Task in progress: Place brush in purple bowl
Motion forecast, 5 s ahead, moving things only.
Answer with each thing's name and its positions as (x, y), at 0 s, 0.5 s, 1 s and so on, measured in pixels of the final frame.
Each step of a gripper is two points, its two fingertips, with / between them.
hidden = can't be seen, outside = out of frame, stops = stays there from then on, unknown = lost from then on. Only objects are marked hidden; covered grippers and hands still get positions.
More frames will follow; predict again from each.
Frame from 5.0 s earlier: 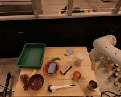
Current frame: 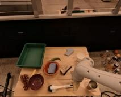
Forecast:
robot gripper: (75, 91)/(74, 83) (74, 90)/(73, 83) (73, 90)/(72, 83) (72, 89)/(71, 83) (72, 89)/(71, 83) (71, 88)/(70, 83) (71, 87)/(70, 82) (66, 91)/(65, 83) (63, 93)/(62, 84) (63, 91)/(62, 85) (63, 88)/(62, 86)

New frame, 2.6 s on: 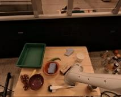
white brush with black bristles: (61, 88) (61, 88) (61, 88) (61, 88) (62, 87) (61, 87) (59, 86) (57, 86) (55, 85) (52, 84) (50, 84)
robot gripper: (71, 88)/(70, 83) (71, 87)/(70, 81) (65, 92)/(64, 83) (63, 94)/(62, 84) (63, 91)/(62, 85) (63, 88)/(62, 86) (61, 87)/(60, 85) (59, 86)/(58, 84) (56, 85)/(55, 83) (54, 85)/(53, 83) (52, 84)/(51, 82)

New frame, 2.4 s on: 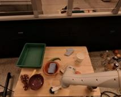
white brush with black bristles: (62, 87) (59, 86) (57, 86) (55, 85) (53, 84) (51, 84) (48, 83) (46, 83) (44, 82) (42, 81) (40, 81)
robot gripper: (63, 88)/(62, 86) (61, 87)/(60, 85) (59, 86)/(58, 84) (57, 86)/(56, 84) (55, 85)/(54, 83) (53, 84)/(51, 82) (50, 83)/(49, 81) (48, 82)/(47, 80) (46, 81)/(45, 80) (44, 81)/(43, 79) (42, 80)/(40, 78)

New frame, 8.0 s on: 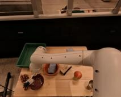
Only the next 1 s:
white brush with black bristles: (33, 78) (32, 79) (31, 80)
robot gripper: (35, 76)/(33, 75) (34, 78)/(32, 76) (33, 79)/(31, 78)

